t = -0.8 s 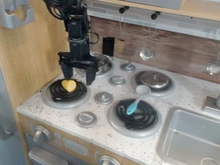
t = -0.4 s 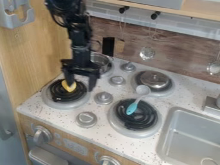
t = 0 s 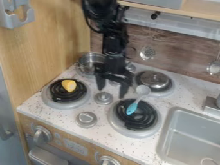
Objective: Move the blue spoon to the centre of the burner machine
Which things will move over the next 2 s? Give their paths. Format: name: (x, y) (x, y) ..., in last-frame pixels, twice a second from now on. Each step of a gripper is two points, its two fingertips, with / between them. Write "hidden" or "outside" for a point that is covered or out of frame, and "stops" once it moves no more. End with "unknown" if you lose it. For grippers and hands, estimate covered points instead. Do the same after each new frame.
blue-handled spoon: (138, 99) (138, 99) (138, 99) (123, 92) (108, 85)
black robot gripper: (100, 90)/(121, 98) (111, 100)/(131, 107) (121, 110)/(142, 116) (110, 103)/(125, 107) (99, 96)/(109, 99)

